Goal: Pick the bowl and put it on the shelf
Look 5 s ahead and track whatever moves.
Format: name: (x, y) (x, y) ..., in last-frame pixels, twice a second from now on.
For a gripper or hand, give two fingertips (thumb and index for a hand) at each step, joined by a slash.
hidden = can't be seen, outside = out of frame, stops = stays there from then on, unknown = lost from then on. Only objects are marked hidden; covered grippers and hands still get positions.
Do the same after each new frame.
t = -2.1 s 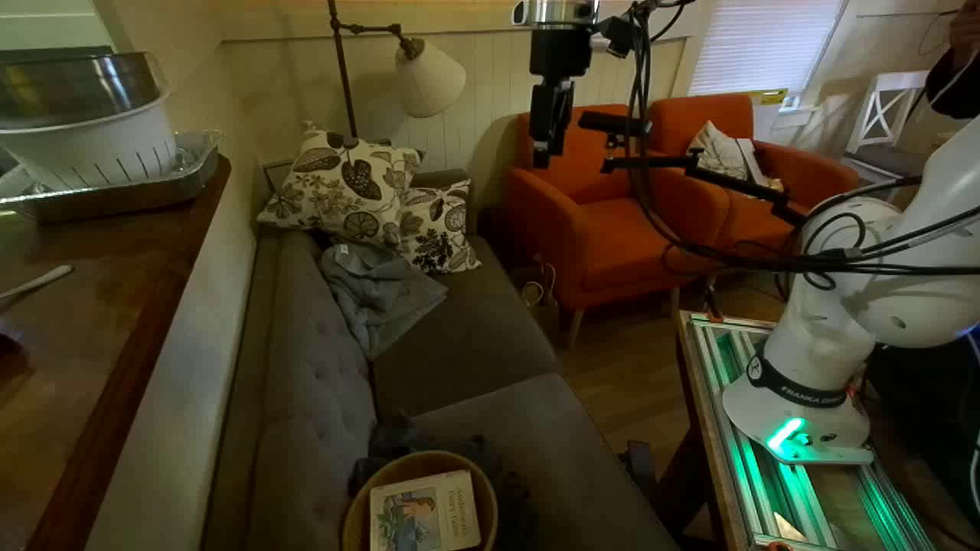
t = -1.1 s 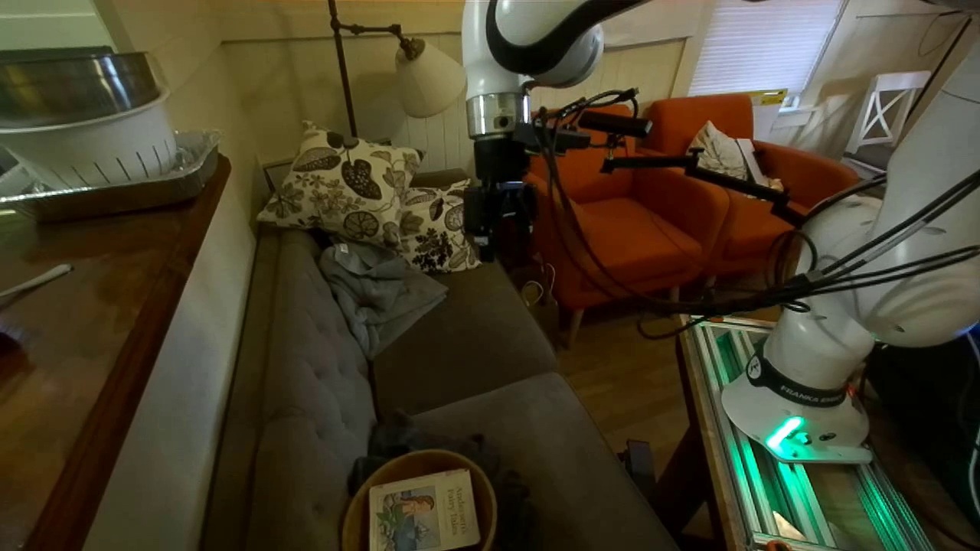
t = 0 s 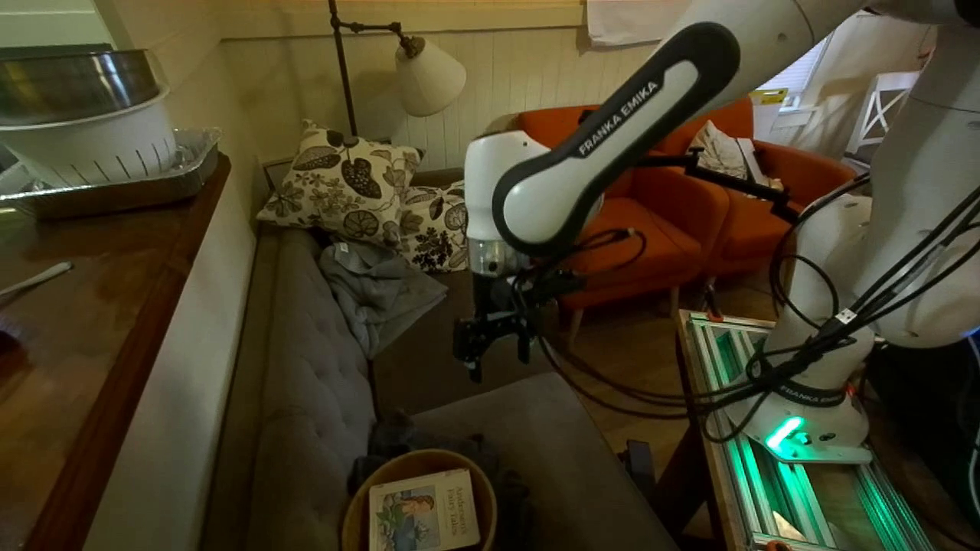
wooden bowl: (421, 516) (421, 516) (421, 516) (421, 516) (421, 516) (421, 516) (421, 516) (420, 517) (424, 517) (433, 492) (441, 467)
fairy tales paperback book: (424, 516) (424, 516) (424, 516) (424, 516) (424, 516) (424, 516) (424, 516) (423, 517) (426, 517) (435, 486) (444, 455)
white VR controller: hidden hidden hidden (937, 66) (957, 67) (960, 82) (966, 86) hidden hidden hidden hidden
human hand: outside outside outside (919, 70)/(902, 80) (936, 69)/(919, 78) (939, 81)/(921, 91) (946, 87)/(929, 95) (962, 52)/(948, 60) outside outside outside
gripper: (522, 360)/(479, 378) (531, 427)/(483, 440) (510, 456)/(465, 469) (512, 477)/(469, 494) (523, 491)/(479, 508) (518, 495)/(475, 511) (506, 508)/(480, 520) (497, 512)/(488, 516) (496, 504)/(490, 506) (513, 487)/(507, 488) (518, 452)/(511, 453)

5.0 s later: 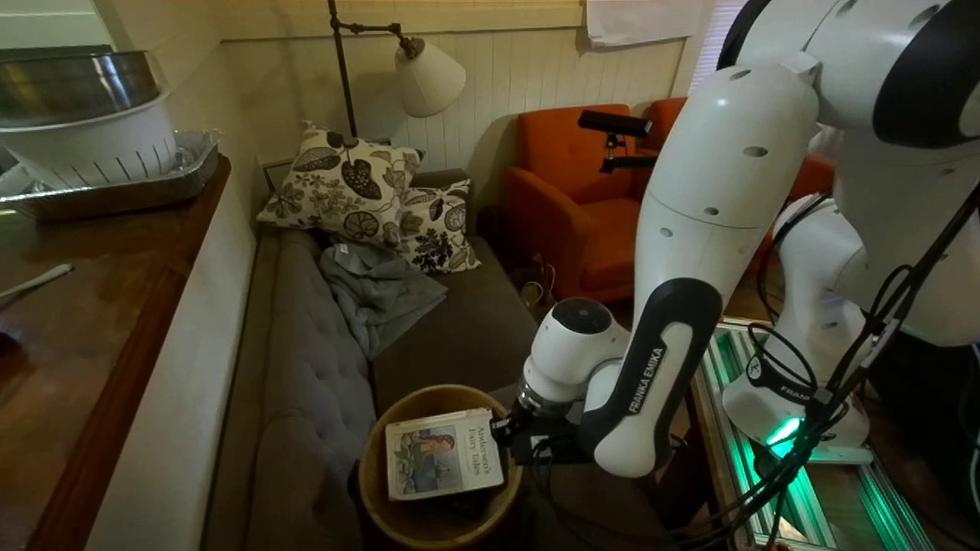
wooden bowl: (441, 467) (435, 430) (441, 429) (444, 400) (426, 364) (411, 357) (407, 359) (413, 357) (389, 311) (358, 256) (331, 206)
fairy tales paperback book: (444, 455) (436, 416) (444, 415) (446, 389) (427, 355) (413, 350) (411, 351) (416, 350) (392, 305) (362, 253) (336, 209)
black remote control: (447, 499) (434, 462) (439, 461) (446, 434) (424, 401) (411, 396) (407, 398) (414, 395) (385, 346) (350, 289) (321, 240)
gripper: (518, 452)/(511, 453) (513, 418)/(506, 417) (522, 421)/(515, 420) (519, 386)/(512, 386) (499, 351)/(493, 352) (488, 344)/(481, 344) (484, 345)/(478, 345) (490, 341)/(484, 341) (469, 306)/(463, 305) (444, 273)/(438, 271) (414, 225)/(407, 221)

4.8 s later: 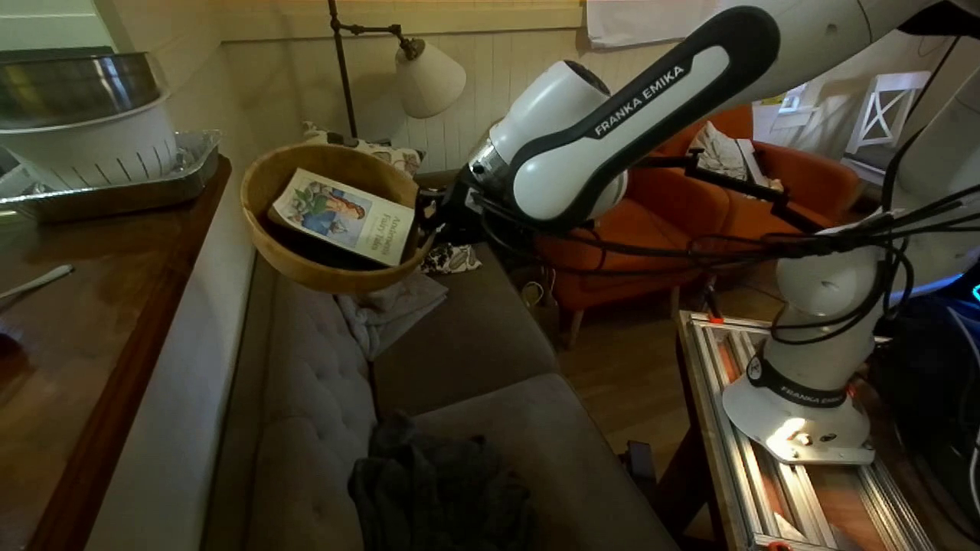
wooden bowl: (337, 219) (323, 188) (318, 178) (318, 178) (318, 178) (328, 204) (329, 245) (300, 253) (304, 266) (328, 289) (392, 344)
fairy tales paperback book: (341, 219) (329, 194) (325, 185) (325, 185) (325, 185) (334, 209) (334, 248) (309, 255) (313, 268) (336, 288) (395, 341)
black remote control: (326, 251) (312, 222) (308, 213) (308, 213) (308, 213) (320, 240) (325, 283) (301, 294) (308, 308) (333, 328) (401, 384)
white VR controller: hidden (888, 122) (878, 111) (897, 92) (893, 96) (886, 94) (883, 73) (882, 64) (887, 59) (896, 55) (899, 40)
human hand: outside (887, 116)/(873, 132) (880, 105)/(863, 120) (898, 88)/(879, 105) (894, 91)/(877, 108) (886, 92)/(868, 108) (883, 76)/(863, 92) (883, 69)/(861, 83) (887, 62)/(865, 75) (893, 51)/(871, 66) (893, 40)/(870, 57)
gripper: (425, 248)/(418, 244) (411, 216)/(404, 212) (412, 218)/(405, 213) (412, 218)/(405, 213) (412, 218)/(405, 214) (415, 224)/(408, 219) (429, 267)/(422, 264) (400, 273)/(393, 270) (398, 269)/(391, 267) (417, 290)/(410, 287) (467, 320)/(462, 321)

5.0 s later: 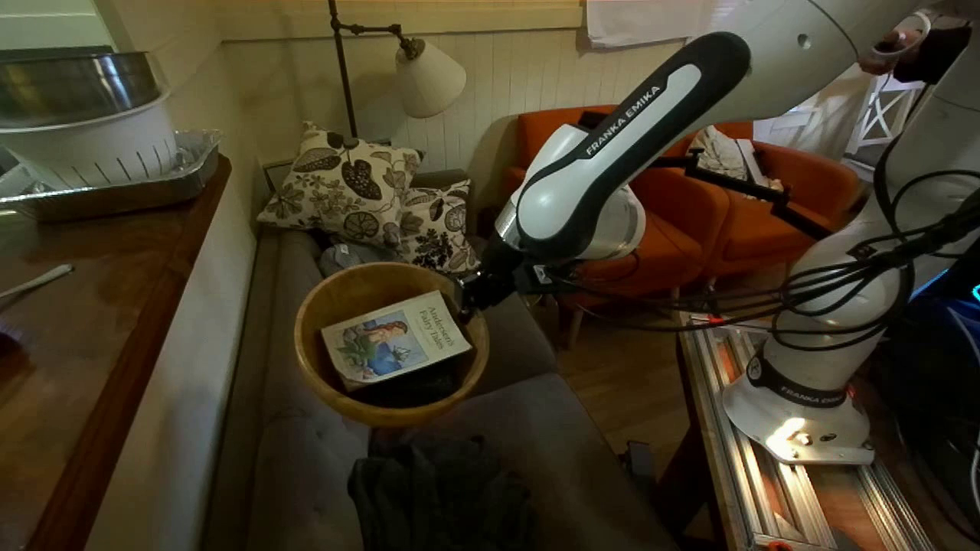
wooden bowl: (392, 344) (387, 354) (382, 363) (395, 366) (411, 367) (364, 336) (324, 282) (327, 282) (288, 240) (268, 185) (233, 123)
fairy tales paperback book: (395, 341) (387, 350) (379, 359) (392, 362) (408, 365) (363, 338) (329, 291) (335, 293) (314, 276) (303, 230) (277, 163)
black remote control: (401, 384) (403, 391) (404, 399) (419, 396) (435, 391) (394, 367) (361, 325) (367, 327) (347, 323) (333, 276) (302, 208)
white VR controller: (899, 40) (890, 35) (880, 31) hidden hidden hidden (864, 113) (854, 89) (826, 64) (807, 69) (838, 76)
human hand: (893, 40)/(870, 57) (882, 37)/(861, 52) (871, 34)/(853, 48) (858, 37)/(842, 50) (844, 40)/(831, 53) outside (862, 106)/(848, 118) (852, 88)/(836, 101) (825, 62)/(805, 72) (812, 67)/(793, 82) (838, 76)/(818, 92)
gripper: (467, 320)/(462, 321) (459, 321)/(454, 323) (444, 319)/(440, 321) (444, 319)/(440, 321) (454, 312)/(451, 315) (420, 290)/(417, 293) (379, 224)/(376, 227) (386, 227)/(383, 231) (362, 196)/(358, 200) (357, 145)/(352, 147) (341, 118)/(335, 117)

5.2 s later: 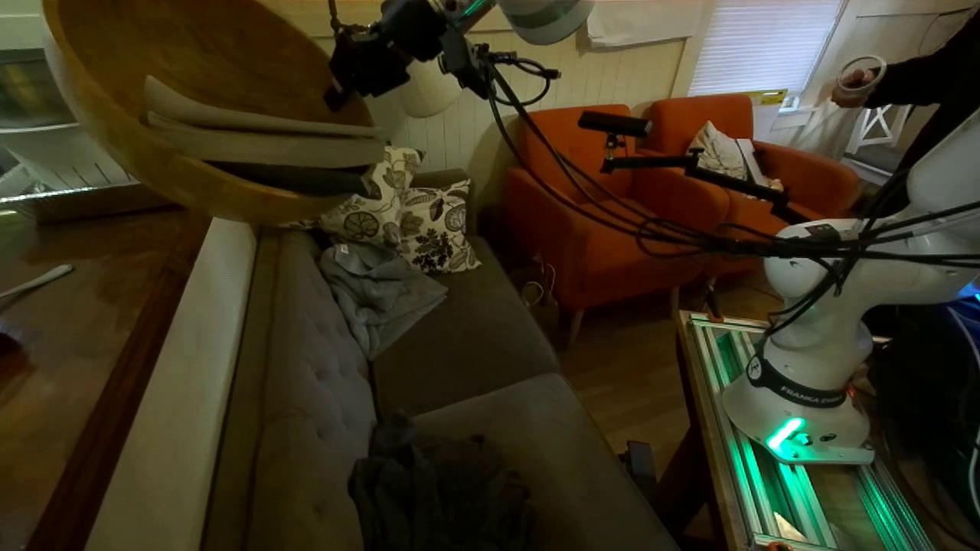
wooden bowl: (214, 96) (232, 152) (187, 171) (116, 155) (112, 178) (108, 202) (107, 207) (107, 207) (110, 212) (132, 243) (150, 273)
fairy tales paperback book: (262, 133) (280, 191) (220, 199) (122, 178) (120, 203) (118, 228) (118, 233) (118, 233) (123, 239) (157, 271) (188, 303)
black remote control: (286, 179) (299, 227) (236, 232) (133, 211) (133, 234) (133, 257) (133, 262) (133, 262) (139, 269) (175, 305) (209, 339)
white VR controller: (859, 78) (854, 81) (844, 78) (839, 87) (838, 88) (838, 89) (836, 92) (839, 89) (836, 81) (825, 64) hidden
human hand: (854, 78)/(835, 93) (853, 80)/(836, 96) (846, 78)/(830, 96) (844, 86)/(828, 103) (844, 86)/(828, 103) (844, 87)/(827, 104) (842, 91)/(826, 107) (846, 88)/(830, 103) (842, 80)/(824, 96) (825, 64)/(805, 80) outside
gripper: (337, 107)/(330, 105) (351, 151)/(345, 150) (329, 156)/(321, 155) (276, 156)/(265, 153) (280, 190)/(270, 189) (279, 187)/(268, 186) (279, 187)/(268, 186) (279, 187)/(268, 186) (279, 187)/(268, 186) (299, 217)/(290, 219) (285, 220)/(276, 222)

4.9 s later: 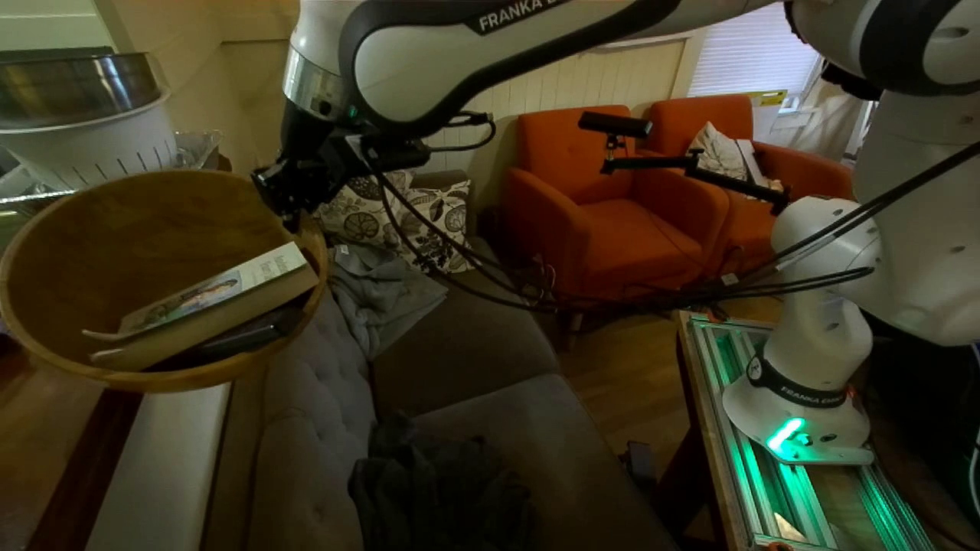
wooden bowl: (164, 280) (113, 255) (98, 245) (92, 240) (87, 239) (82, 260) (66, 239) (50, 218) (48, 233) (18, 271) (5, 294)
fairy tales paperback book: (205, 308) (140, 291) (124, 287) (120, 286) (116, 287) (111, 301) (95, 263) (80, 225) (78, 231) (37, 261) (20, 280)
black remote control: (224, 341) (167, 331) (152, 327) (147, 325) (142, 325) (140, 337) (121, 297) (102, 256) (96, 256) (53, 289) (36, 311)
gripper: (298, 224)/(289, 226) (253, 211)/(244, 212) (233, 202)/(224, 203) (233, 202)/(224, 204) (235, 206)/(226, 207) (232, 223)/(223, 224) (184, 160)/(172, 158) (172, 121)/(158, 117) (212, 189)/(200, 188) (194, 224)/(180, 224) (175, 229)/(159, 229)

